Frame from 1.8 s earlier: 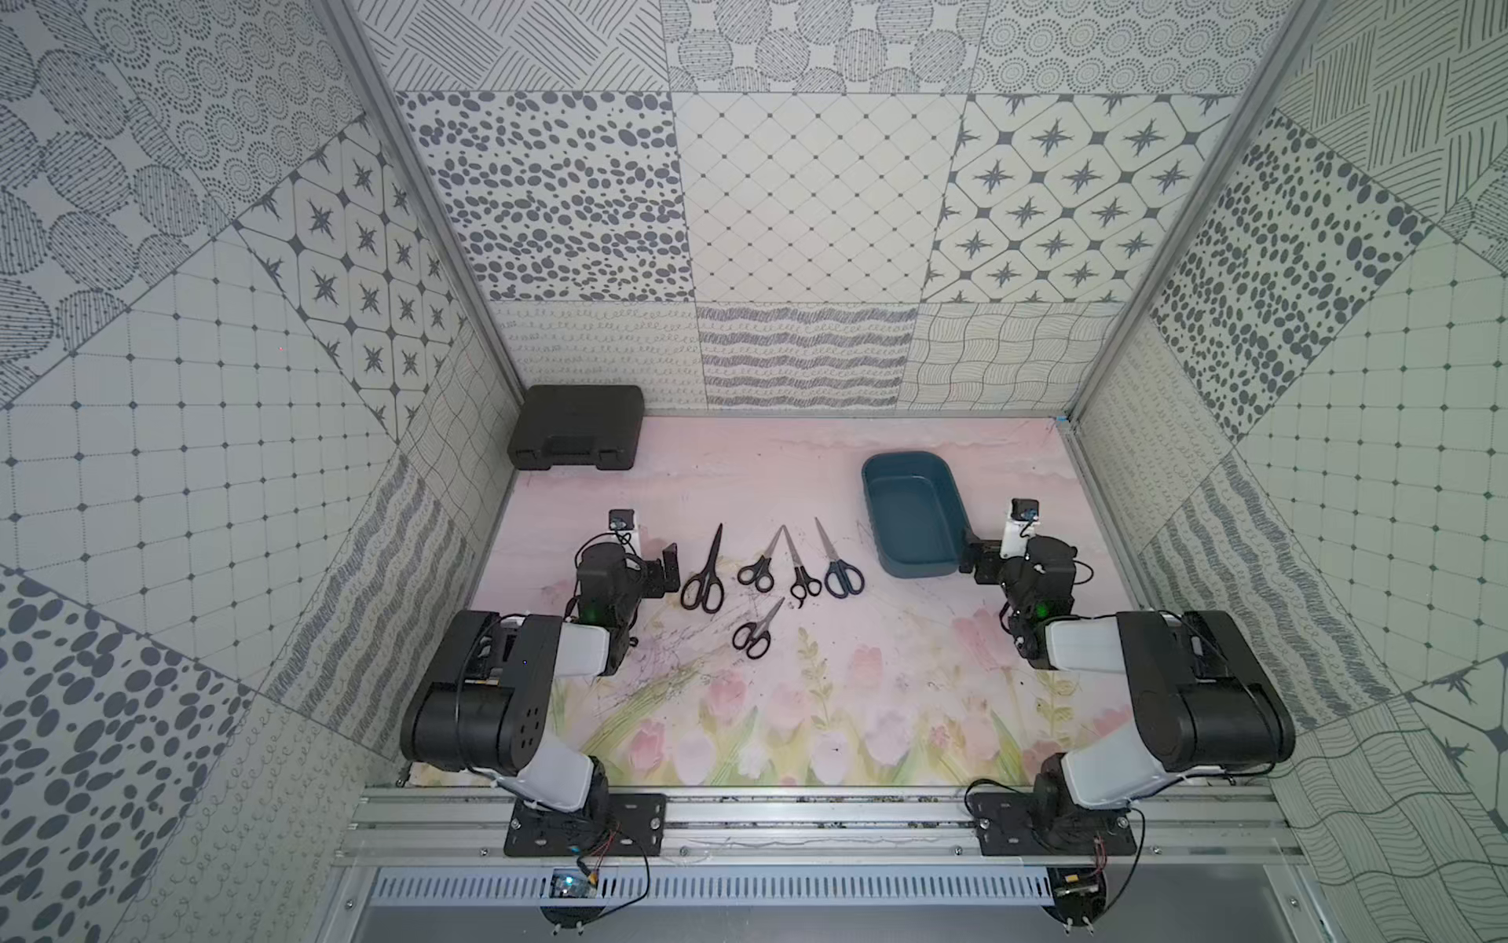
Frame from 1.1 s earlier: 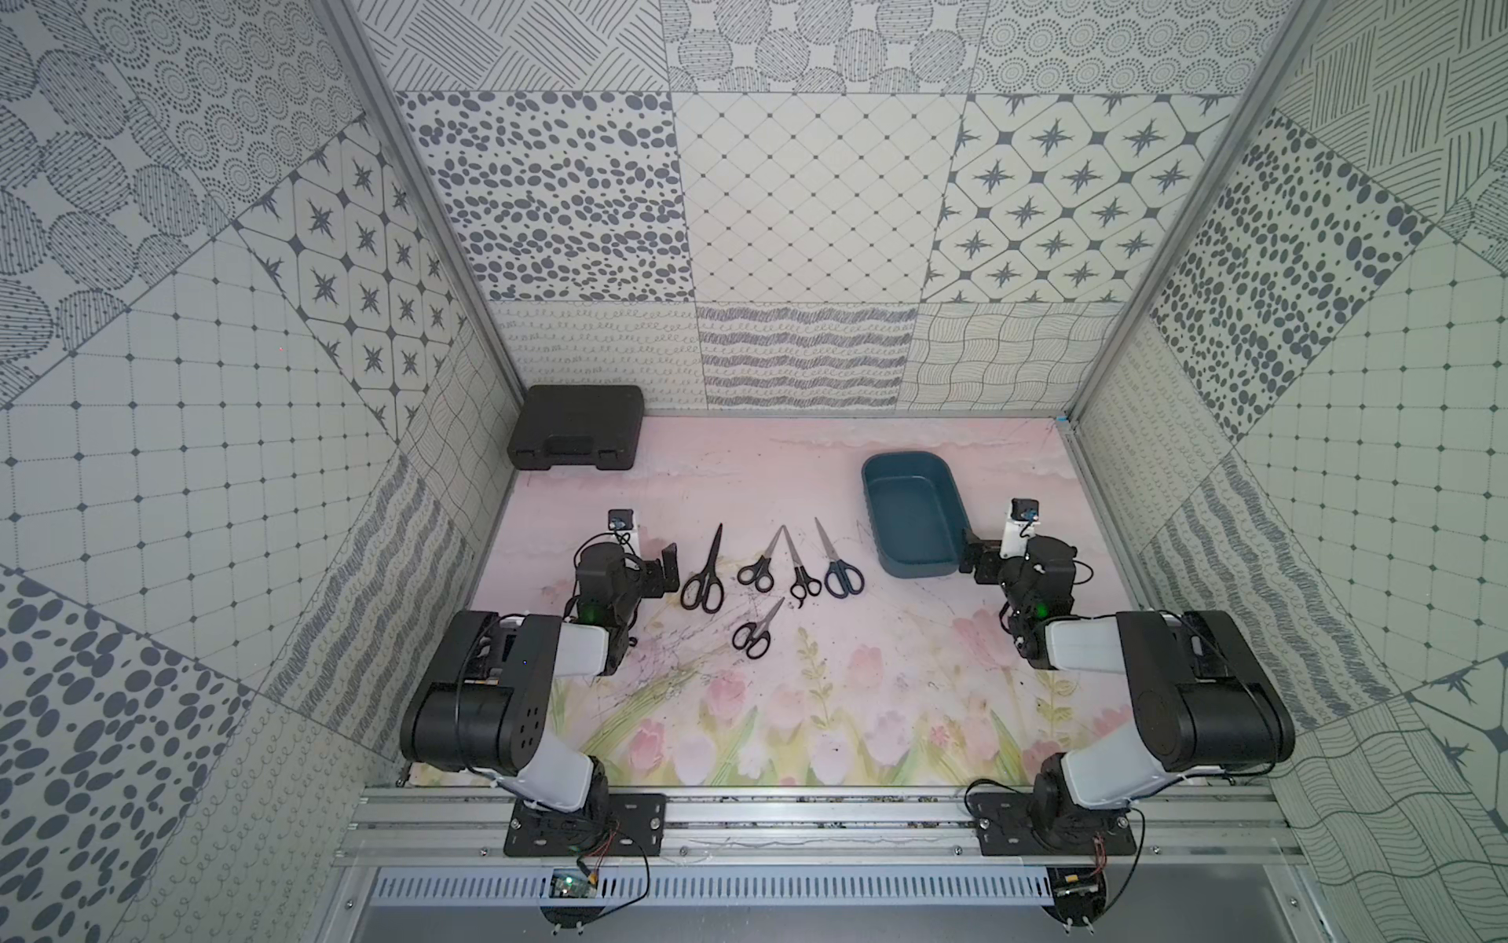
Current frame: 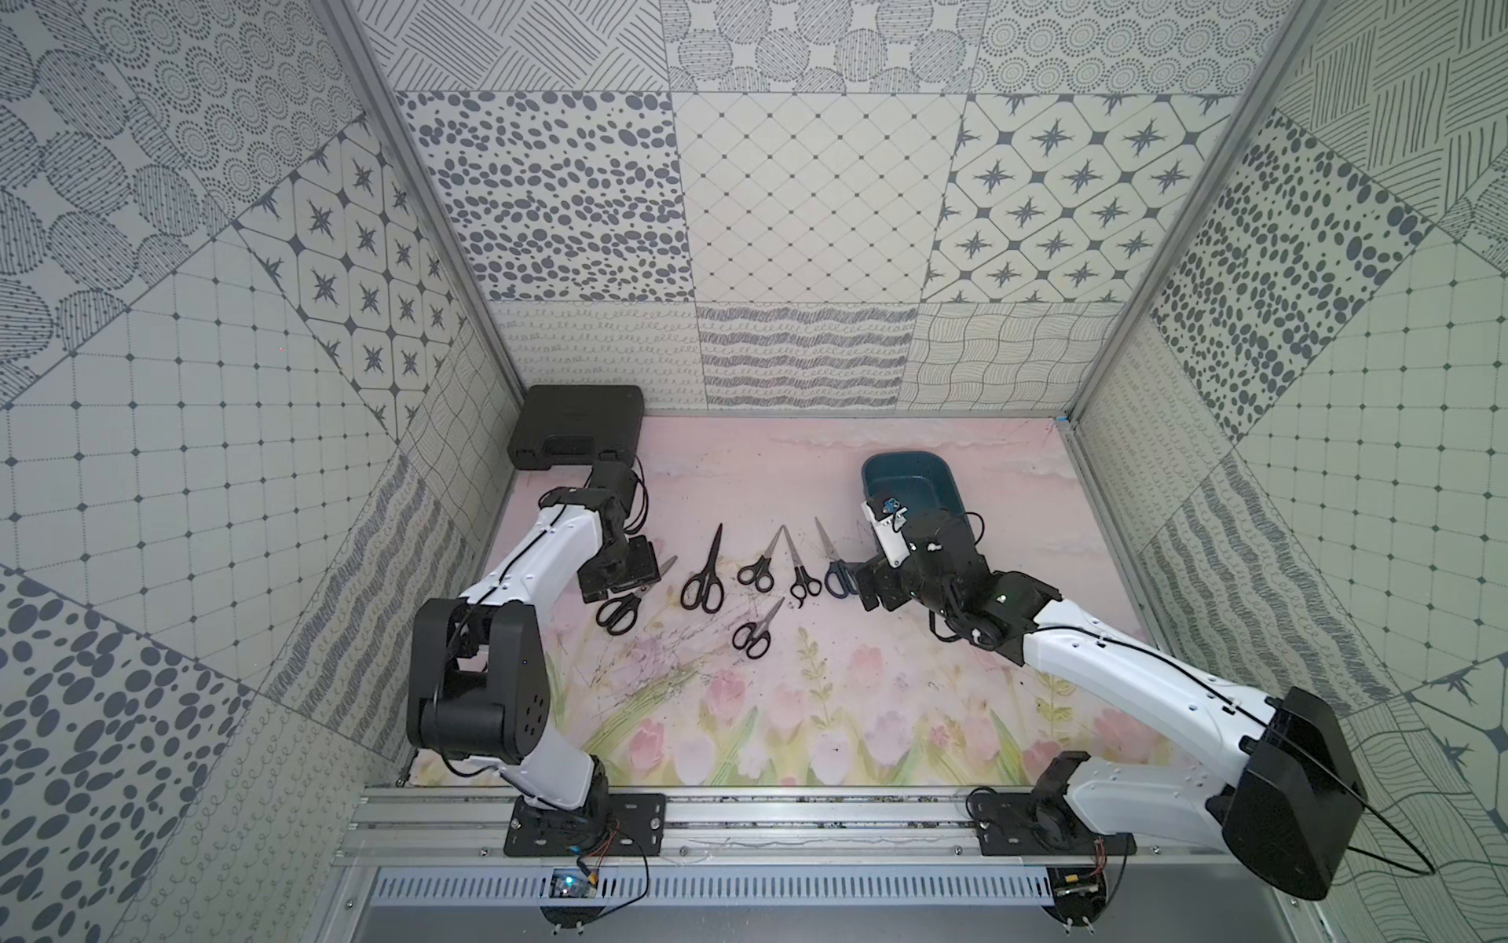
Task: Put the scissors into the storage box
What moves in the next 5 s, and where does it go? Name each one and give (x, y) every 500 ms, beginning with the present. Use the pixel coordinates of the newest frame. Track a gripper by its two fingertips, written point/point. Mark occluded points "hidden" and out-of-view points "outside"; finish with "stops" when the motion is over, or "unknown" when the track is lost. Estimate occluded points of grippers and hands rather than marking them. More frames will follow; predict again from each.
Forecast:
large black-handled scissors with silver blades: (632, 599) (632, 599) (632, 599) (620, 604) (628, 594) (713, 543) (814, 496) (902, 502) (914, 515) stops
left gripper: (594, 592)/(653, 580) (590, 617)/(641, 611) (594, 608)/(636, 606) (615, 601)/(624, 601) (623, 593)/(632, 593) (707, 545)/(716, 546) (807, 499)/(817, 501) (898, 507)/(907, 505) (893, 514)/(923, 505) (872, 504)/(914, 493) (812, 490)/(852, 487)
right gripper: (844, 571)/(895, 552) (861, 576)/(911, 560) (865, 592)/(917, 575) (872, 599)/(924, 580) (878, 593)/(930, 578) (914, 560)/(974, 553) (952, 528)/(1020, 528) (961, 530)/(1032, 530) (958, 532)/(1029, 532) (955, 533)/(1024, 534) (935, 537)/(998, 539)

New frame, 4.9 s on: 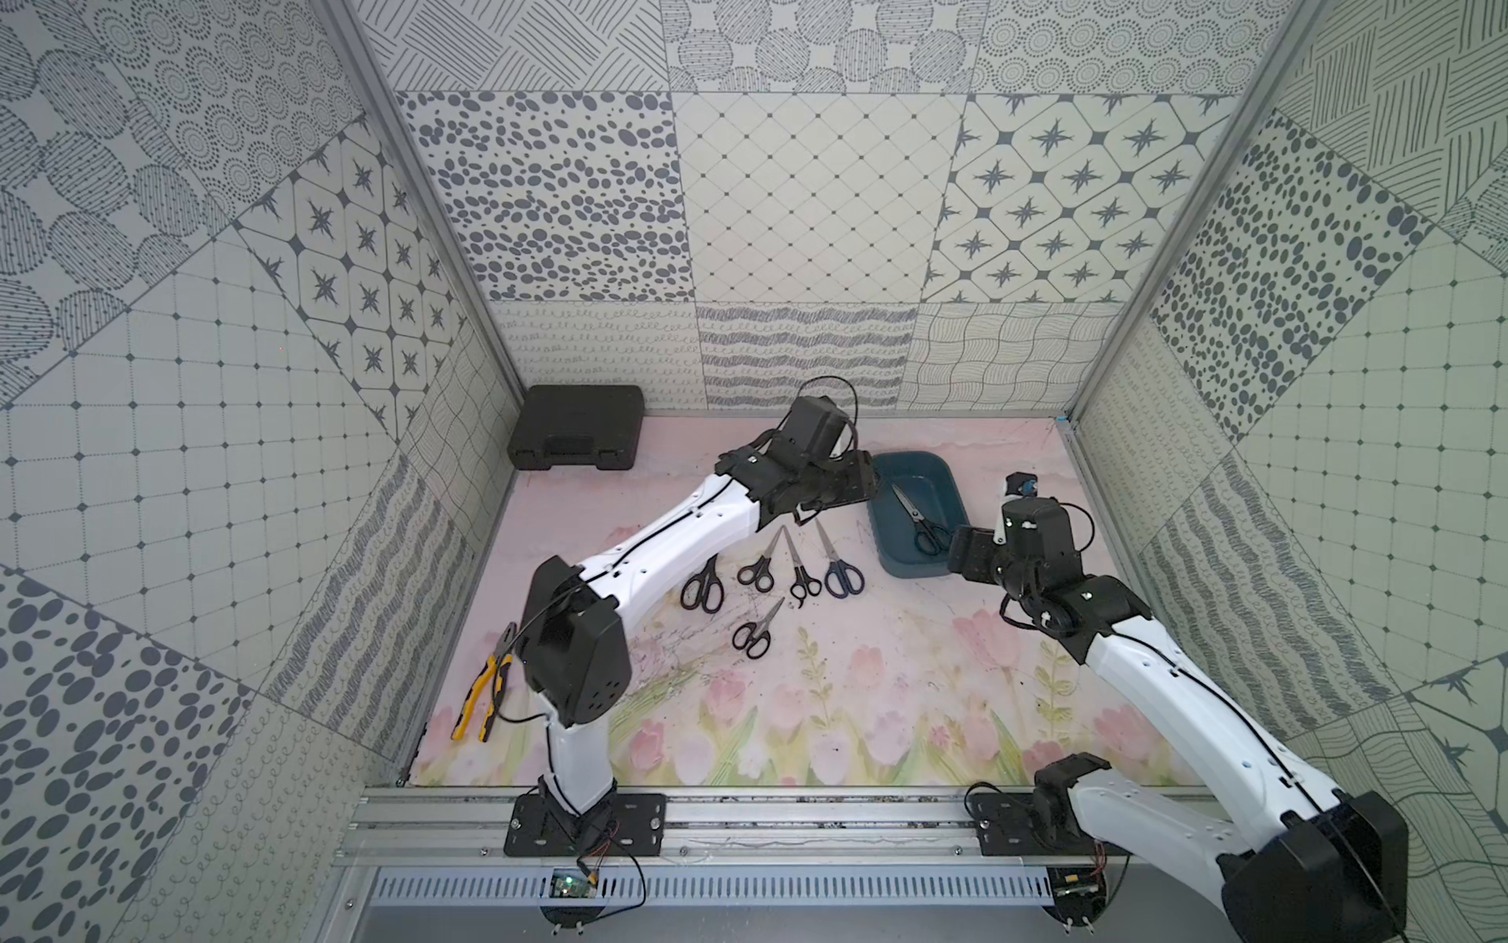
blue-handled scissors: (836, 561) (836, 561) (836, 561) (836, 561) (837, 562) (839, 563) (836, 553) (862, 515) (907, 487) (906, 503) (905, 519)
left gripper: (834, 474)/(874, 469) (724, 556)/(764, 558) (715, 612)/(746, 624) (720, 625)/(748, 639) (721, 627)/(749, 641) (721, 627)/(749, 641) (728, 617)/(757, 636) (765, 584)/(800, 608) (801, 556)/(844, 575) (788, 550)/(832, 562) (776, 545)/(820, 550)
right gripper: (952, 533)/(1018, 538) (868, 554)/(918, 545) (836, 570)/(881, 558) (829, 576)/(870, 565) (831, 575)/(858, 567) (836, 571)/(847, 566) (834, 560)/(843, 555) (860, 523)/(869, 518) (902, 493)/(917, 488) (897, 501)/(924, 493) (891, 509)/(930, 498)

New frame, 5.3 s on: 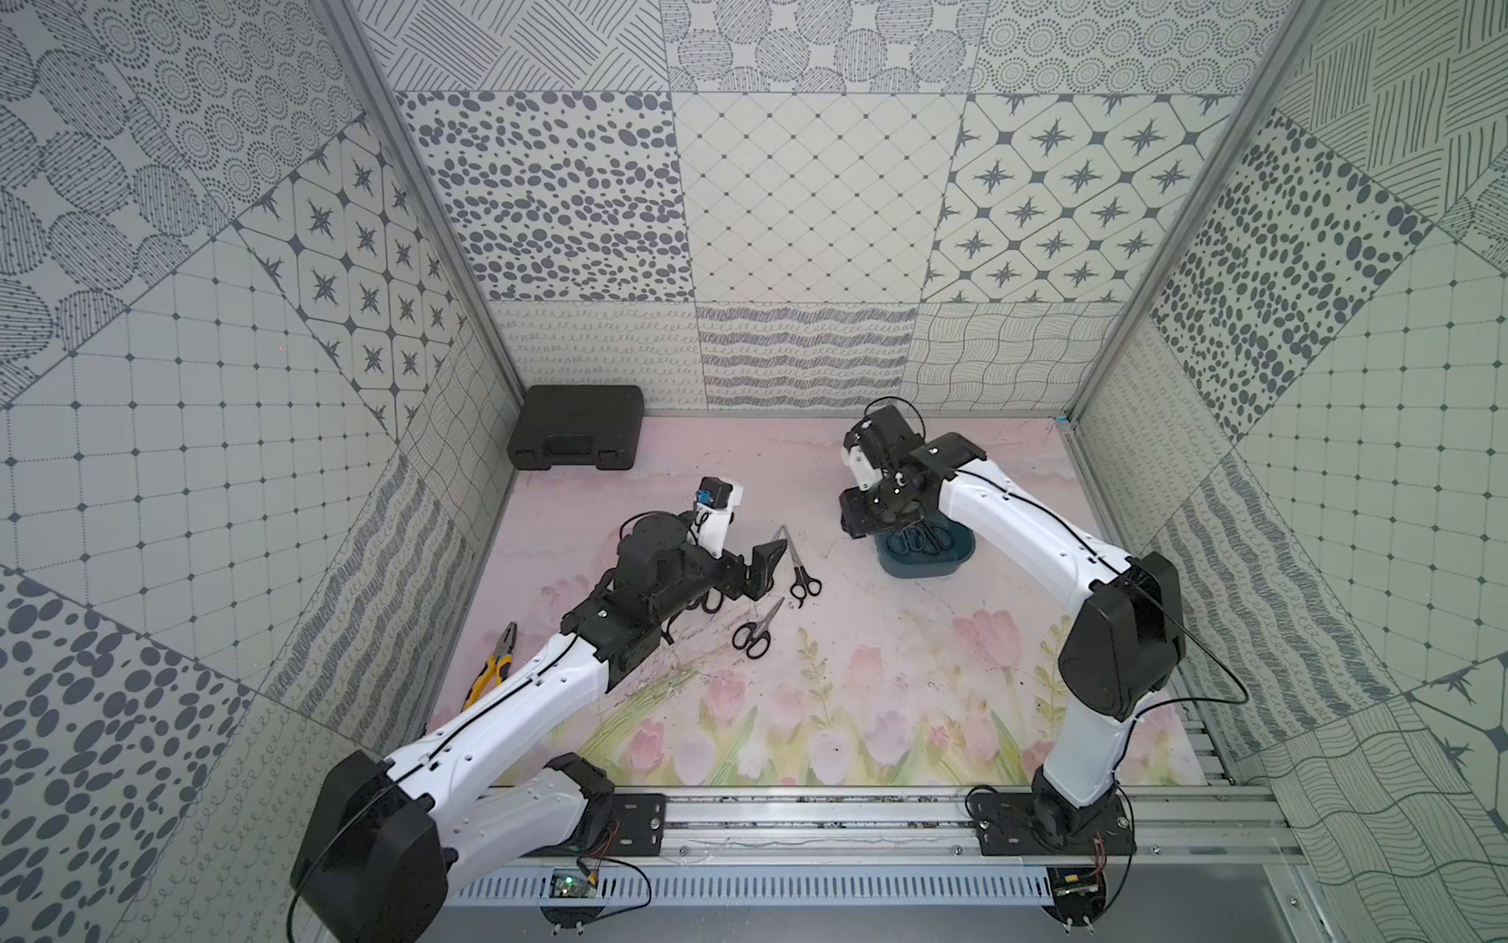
slim black scissors with finger rest: (801, 571) (801, 571) (801, 570) (802, 570) (803, 569) (804, 567) (807, 563) (814, 556) (827, 552) stops
left gripper: (733, 549)/(787, 545) (657, 599)/(712, 596) (656, 610)/(715, 613) (661, 609)/(720, 614) (666, 607)/(725, 615) (670, 602)/(729, 611) (679, 588)/(736, 597) (710, 573)/(760, 588) (744, 570)/(788, 589) (687, 582)/(739, 589) (647, 593)/(705, 591)
right gripper: (848, 528)/(893, 514) (794, 583)/(833, 569) (792, 584)/(826, 573) (795, 583)/(820, 574) (797, 581)/(814, 575) (801, 579)/(812, 574) (804, 574)/(814, 569) (814, 556)/(833, 549) (827, 535)/(867, 521) (789, 569)/(829, 555) (760, 604)/(799, 591)

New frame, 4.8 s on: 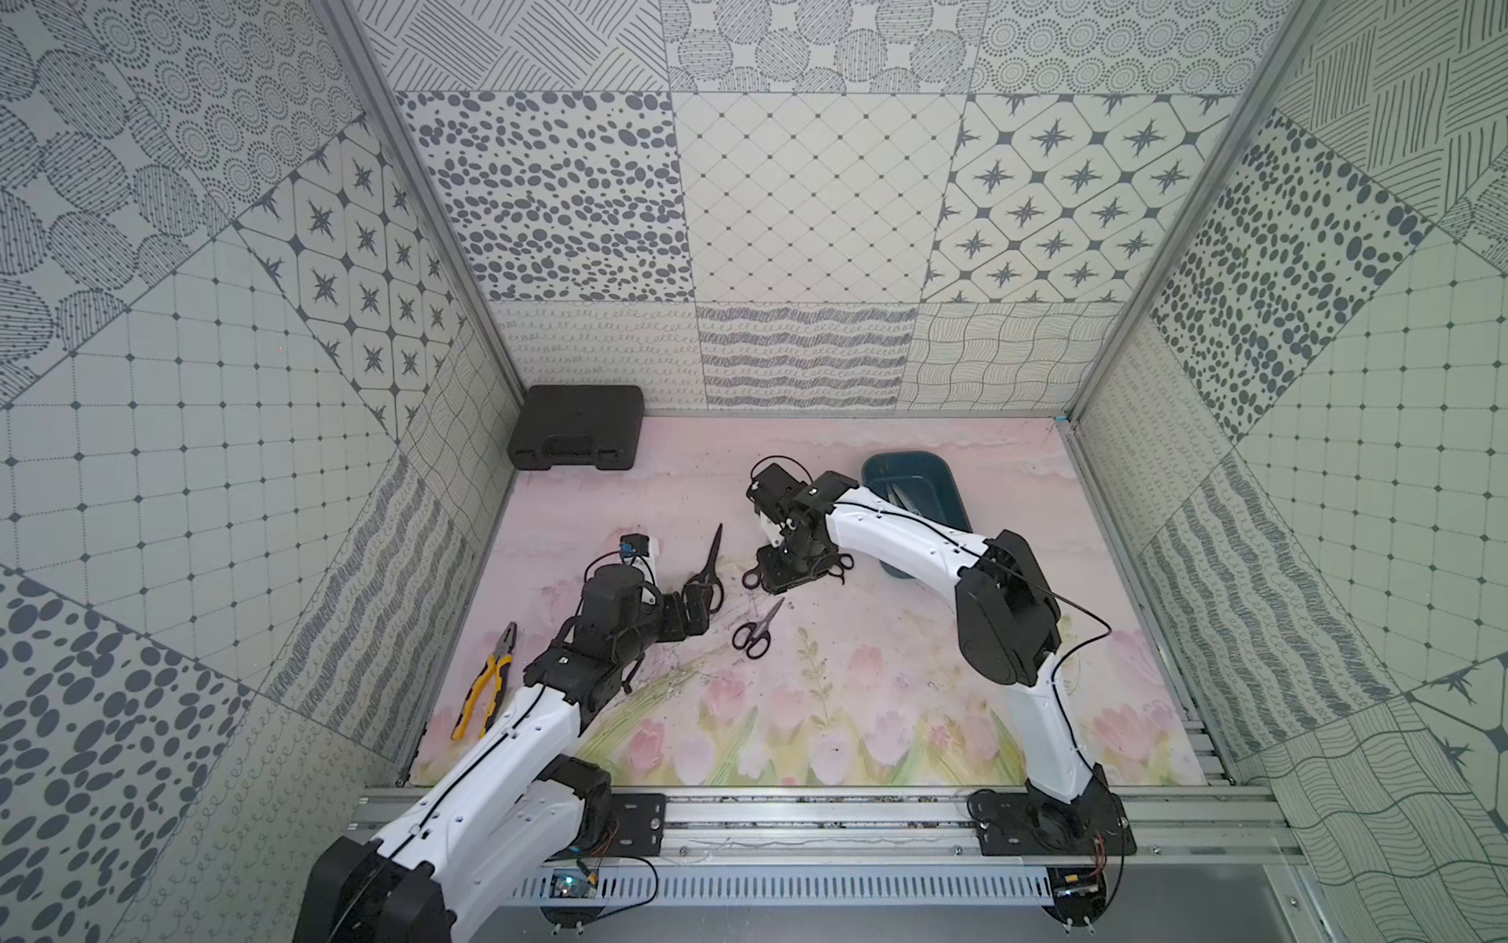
small black-handled scissors: (756, 629) (759, 631) (771, 629) (793, 625) (796, 626) stops
left gripper: (653, 589)/(709, 589) (639, 598)/(697, 594) (632, 604)/(690, 596) (632, 604)/(690, 597) (632, 604)/(690, 599) (639, 602)/(697, 599) (673, 605)/(730, 612) stops
right gripper: (766, 589)/(806, 575) (753, 626)/(788, 614) (762, 640)/(792, 629) (797, 625)/(820, 616) (801, 629)/(821, 619) (800, 632)/(815, 622) (796, 633)/(813, 622) (794, 634)/(813, 622) (794, 634)/(813, 622) (785, 625)/(820, 611) (785, 625)/(820, 611)

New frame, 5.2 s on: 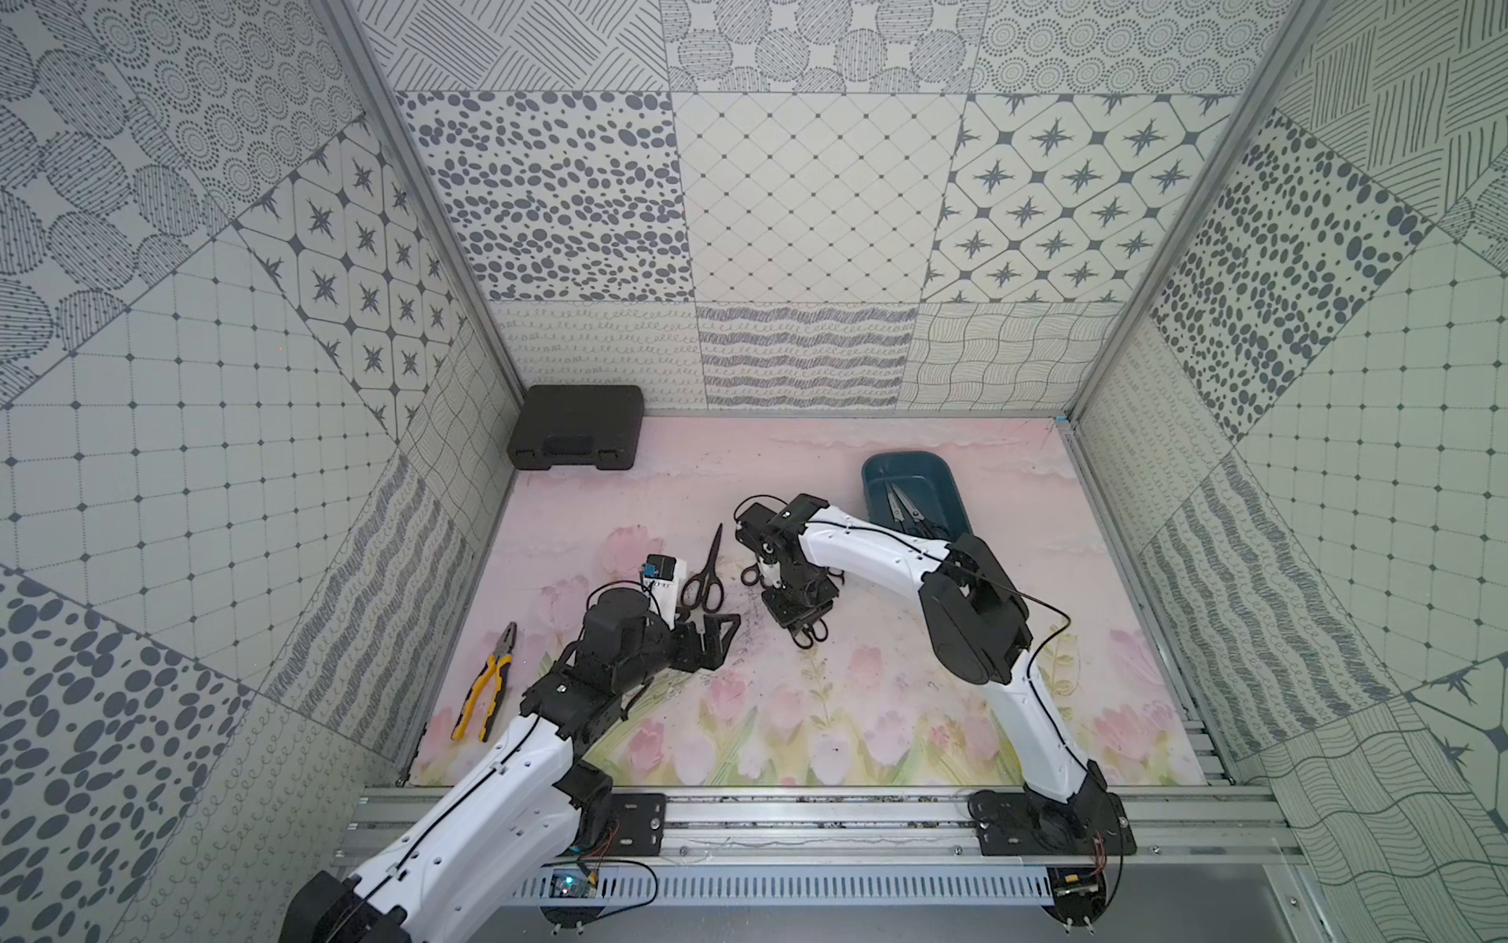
small black-handled scissors: (803, 618) (806, 618) (818, 618) (817, 617) (815, 613) (814, 603) (813, 593) (804, 587) (792, 587) stops
left gripper: (683, 606)/(740, 615) (683, 608)/(740, 618) (686, 608)/(742, 620) (686, 608)/(742, 620) (686, 608)/(743, 620) (688, 605)/(744, 617) (689, 603)/(746, 614) (721, 594)/(772, 611) (754, 583)/(800, 605) (736, 587)/(783, 603) (730, 592)/(778, 608)
right gripper: (785, 625)/(820, 611) (794, 625)/(820, 613) (813, 620)/(822, 615) (812, 620)/(822, 616) (810, 620)/(820, 616) (810, 610)/(819, 606) (809, 600)/(818, 595) (823, 571)/(845, 562) (839, 545)/(877, 530) (828, 561)/(861, 547) (825, 566)/(853, 552)

